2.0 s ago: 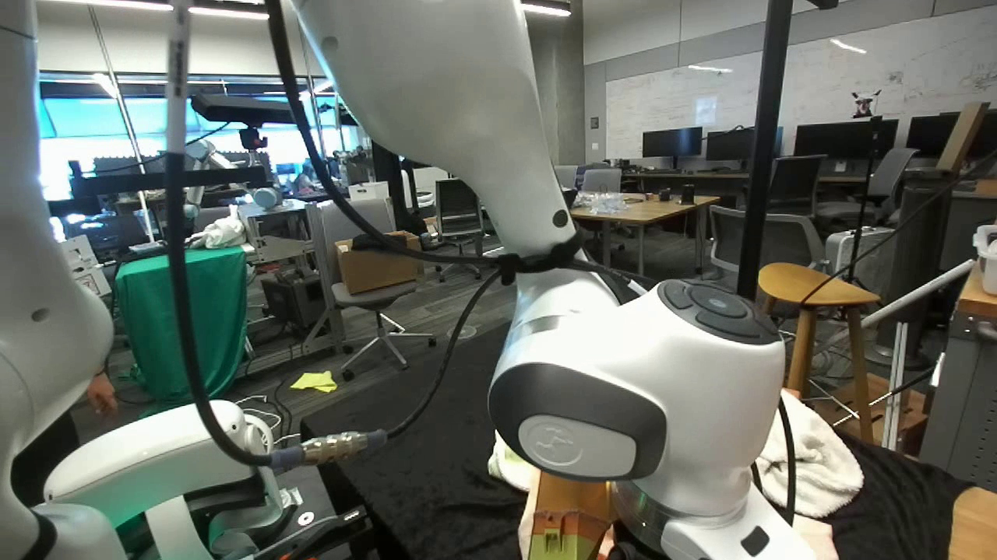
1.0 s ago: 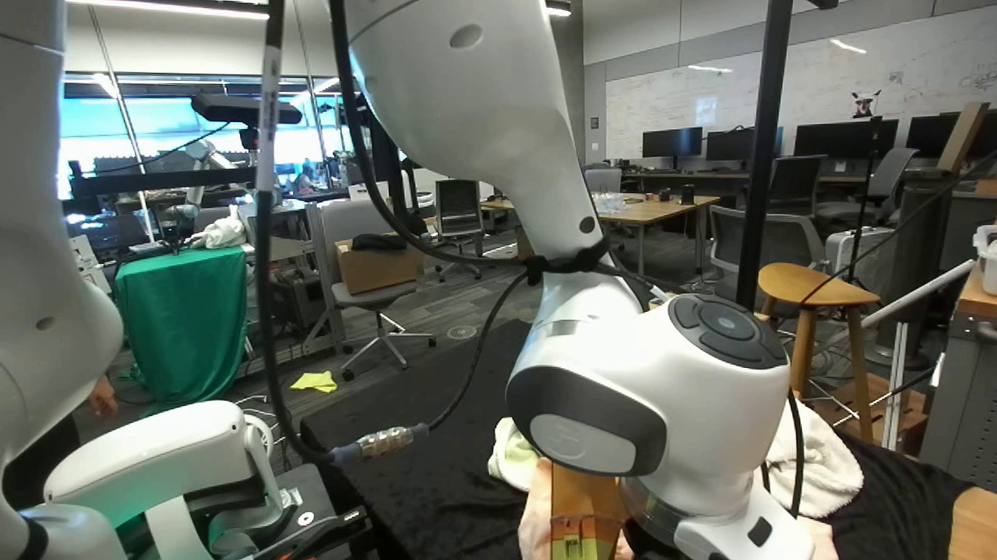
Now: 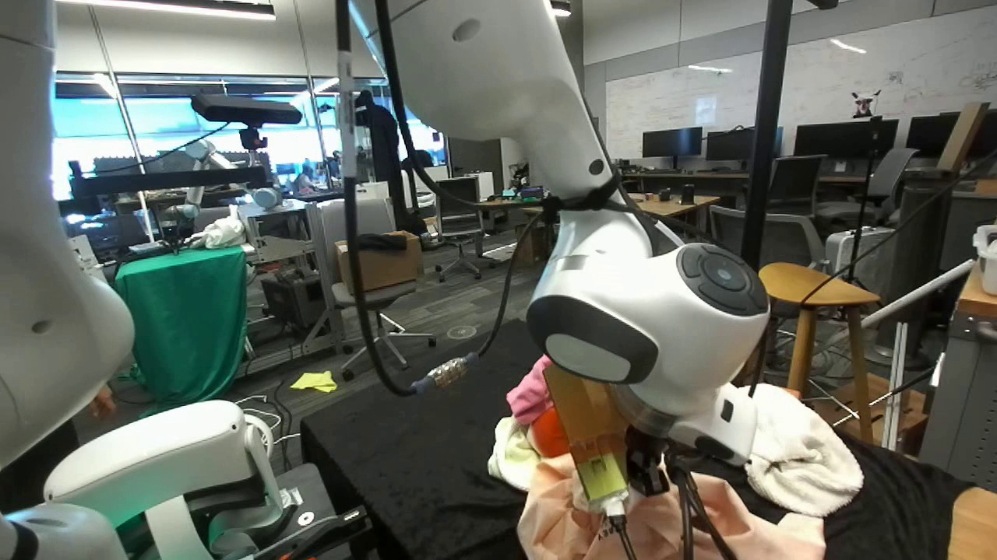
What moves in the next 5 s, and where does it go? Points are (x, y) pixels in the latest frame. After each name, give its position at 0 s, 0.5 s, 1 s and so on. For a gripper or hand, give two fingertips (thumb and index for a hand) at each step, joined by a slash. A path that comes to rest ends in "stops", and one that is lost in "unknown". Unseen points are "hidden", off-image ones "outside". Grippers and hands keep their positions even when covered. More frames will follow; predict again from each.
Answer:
peach cloth: (657, 526) (639, 477) (613, 433) (588, 398) (579, 396) (584, 413) (582, 416) stops
human hand on the right: (114, 406)/(106, 418) (111, 407)/(98, 418) (111, 408)/(100, 418) (109, 406)/(102, 417) (109, 404)/(103, 416) (117, 404)/(112, 417) (135, 404)/(130, 416) (154, 403)/(148, 416) (169, 400)/(164, 413) (176, 395)/(174, 407) (182, 391)/(180, 405)
human hand on the left: outside outside outside outside (55, 232)/(47, 255) (69, 246)/(52, 268) (84, 258)/(63, 278) (100, 269)/(74, 288) (123, 296)/(90, 316) (135, 343)/(100, 364) (124, 370)/(91, 394)
gripper: (616, 472)/(613, 464) (581, 392)/(577, 387) (580, 317)/(576, 314) (559, 264)/(555, 261) (524, 276)/(520, 274) (529, 329)/(508, 317) (563, 324)/(519, 304) (614, 302)/(568, 286) (713, 297)/(657, 280) (768, 330)/(707, 309) (792, 379)/(729, 351)

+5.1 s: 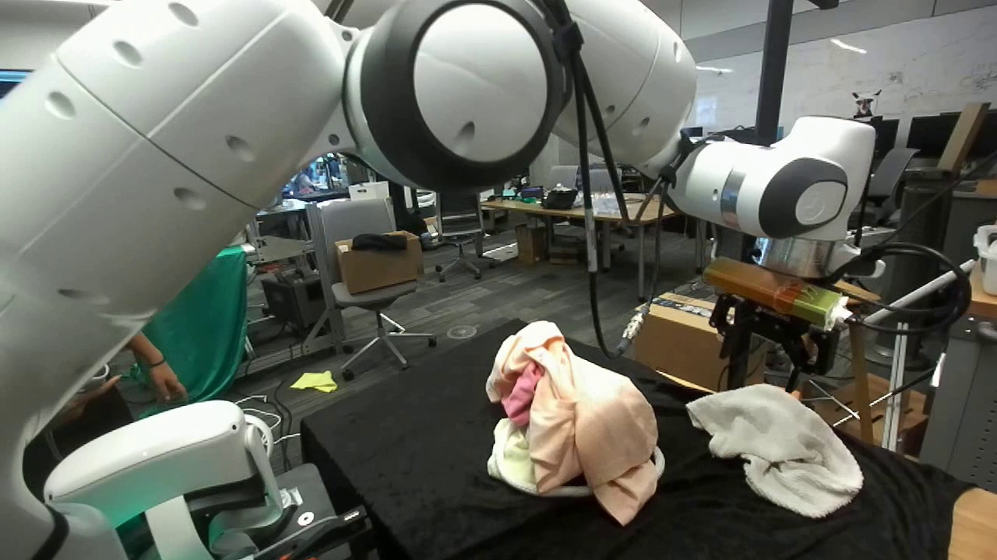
white towel: (780, 446) (780, 446) (780, 446) (780, 446) (780, 446) (787, 450) (796, 451) (810, 421) (793, 381) (723, 362) (625, 358)
human hand on the right: (184, 390)/(181, 404) (192, 388)/(185, 401) (196, 385)/(187, 397) (196, 386)/(187, 397) (198, 386)/(186, 395) (195, 388)/(184, 399) (190, 391)/(182, 404) (178, 399)/(171, 411) (155, 402)/(148, 413) (131, 400)/(125, 411) (123, 401)/(116, 412)
human hand on the left: (120, 376)/(87, 401) (124, 375)/(95, 404) (129, 383)/(98, 412) (129, 381)/(97, 412) (105, 411)/(75, 439) outside outside outside outside outside outside
gripper: (792, 390)/(729, 360) (776, 413)/(717, 378) (760, 418)/(704, 384) (794, 418)/(731, 391) (812, 427)/(748, 402) (825, 458)/(769, 431) (817, 434)/(798, 425) (835, 380)/(825, 377) (823, 335)/(813, 332) (747, 318)/(739, 315) (632, 322)/(625, 319)

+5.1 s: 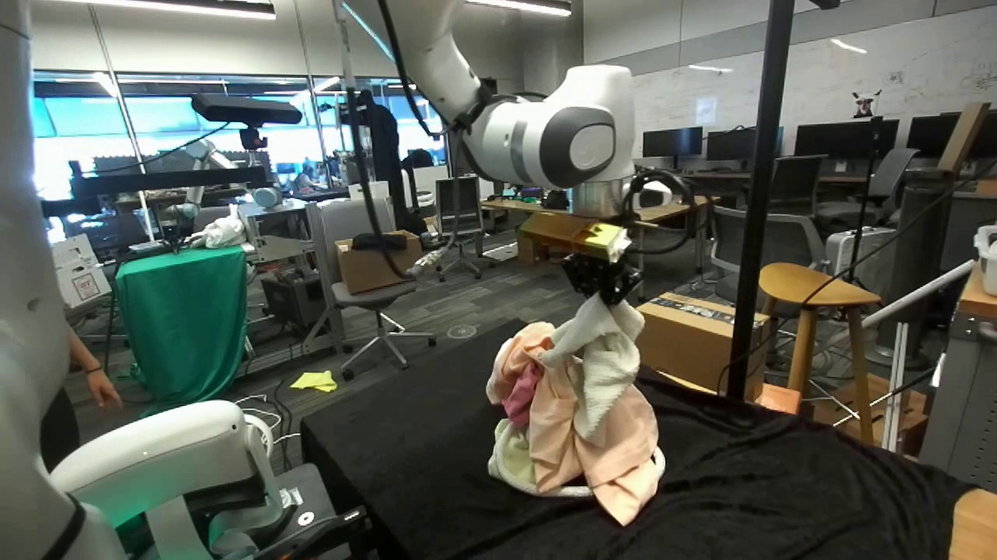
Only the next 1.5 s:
white towel: (598, 358) (578, 383) stops
gripper: (606, 321)/(600, 319) (574, 355)/(567, 353) (595, 374)/(566, 363) (570, 349)/(531, 334)

